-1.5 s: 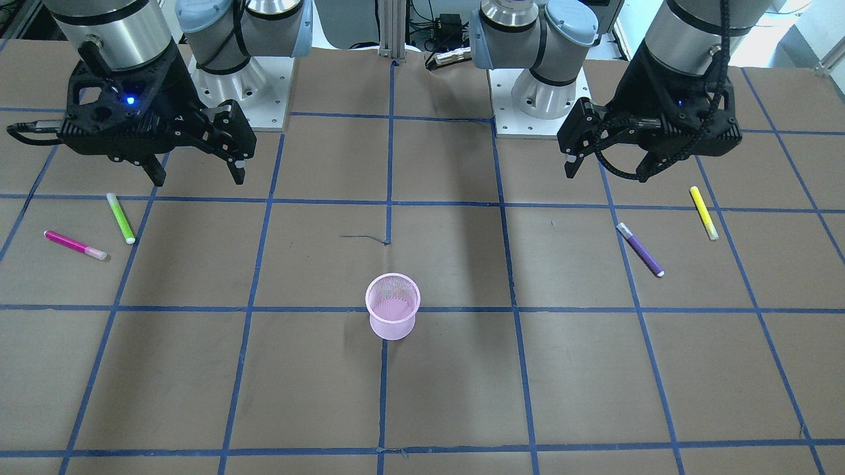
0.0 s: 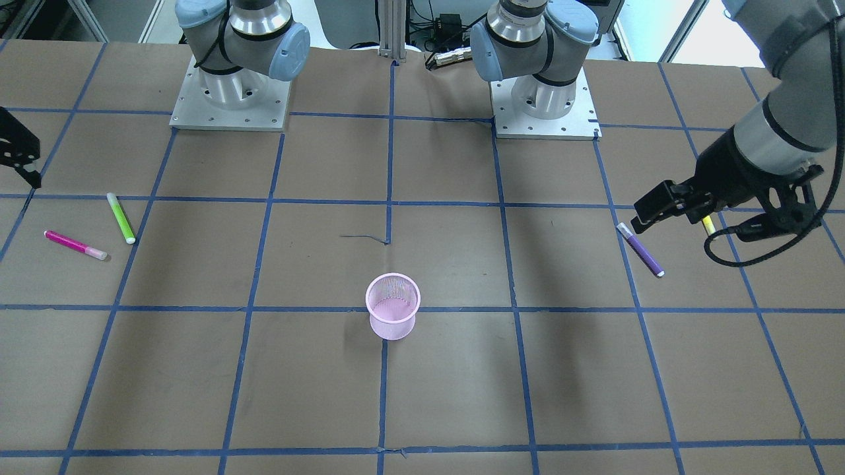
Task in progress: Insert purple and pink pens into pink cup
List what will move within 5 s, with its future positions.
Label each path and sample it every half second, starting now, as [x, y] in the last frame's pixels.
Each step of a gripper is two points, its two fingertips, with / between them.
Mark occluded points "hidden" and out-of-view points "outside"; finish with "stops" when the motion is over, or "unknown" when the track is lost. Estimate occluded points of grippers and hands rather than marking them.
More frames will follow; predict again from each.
robot's left gripper: [685, 220]/[635, 229] [699, 250]/[662, 265] [682, 251]/[652, 270] [669, 253]/[643, 273] [667, 257]/[643, 275] [661, 258]/[643, 271] [661, 261]/[643, 274] [659, 264]/[645, 274] [654, 267]/[649, 271] [663, 267]/[658, 271] [670, 267]/[664, 271]
robot's right gripper: [36, 184]/outside [6, 182]/outside [39, 196]/outside [49, 216]/[12, 248] [57, 219]/[25, 251] [71, 216]/[43, 248] [70, 217]/[44, 248] [70, 221]/[47, 247] [72, 223]/[51, 248] [68, 231]/[61, 239] [53, 228]/[47, 235]

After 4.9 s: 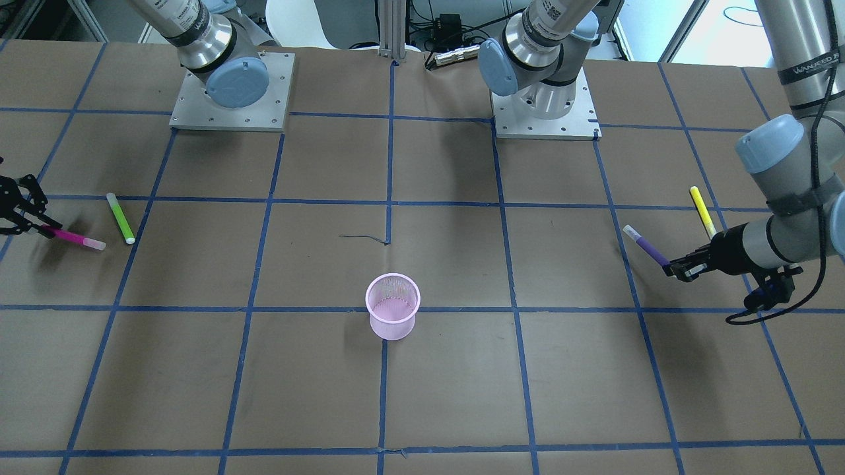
pink pen: [74, 237] [95, 228] [116, 218] [161, 216] [263, 234] [306, 252] [350, 269] [377, 283] [383, 292] [388, 300] [388, 301]
purple pen: [650, 249] [658, 244] [666, 238] [673, 234] [677, 234] [673, 234] [670, 235] [659, 241] [638, 256] [618, 271] [527, 274]
robot's left gripper: [669, 267]/[664, 271] [674, 262]/[669, 265] [681, 257]/[675, 261] [697, 251]/[690, 255] [702, 251]/[694, 255] [702, 253]/[695, 256] [693, 250]/[685, 253] [693, 256]/[685, 259] [693, 256]/[685, 259] [650, 283]/[641, 286] [541, 285]/[531, 289]
robot's right gripper: [59, 228]/[53, 235] [7, 221]/outside [27, 200]/[18, 209] [150, 192]/[141, 201] [254, 215]/[246, 224] [325, 245]/[319, 253] [354, 254]/[350, 262] [356, 258]/[348, 276] [347, 255]/[308, 296] [261, 221]/[189, 250] [234, 198]/[158, 207]

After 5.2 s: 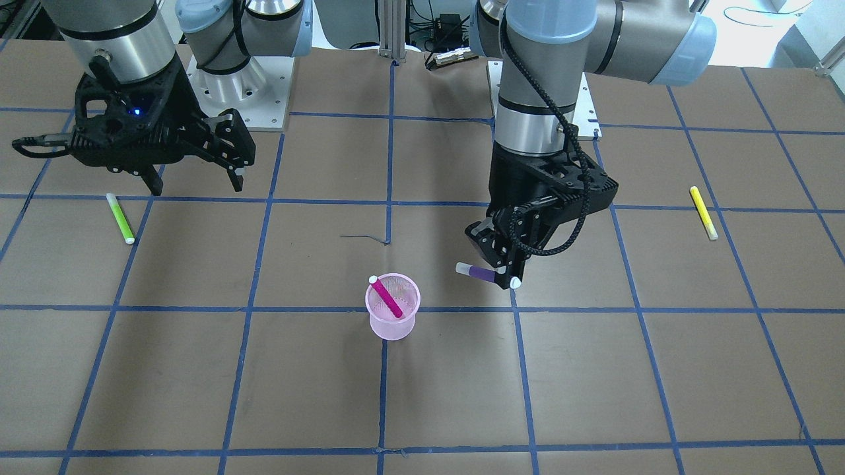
purple pen: [487, 274] [462, 282] [439, 288] [424, 293] [414, 295] [410, 297] [400, 304] stops
robot's left gripper: [512, 282]/[502, 286] [475, 287]/[466, 291] [451, 297]/[442, 301] [437, 300]/[429, 305] [436, 299]/[427, 303] [433, 298]/[425, 302] [430, 296]/[422, 300] [439, 286]/[407, 300] [476, 273]/[427, 288] [557, 238]/[500, 246] [602, 170]/[538, 167]
robot's right gripper: [238, 188]/[164, 191] [247, 178]/[178, 178] [246, 178]/[175, 178] [245, 178]/[174, 177] [246, 179]/[176, 179] stops

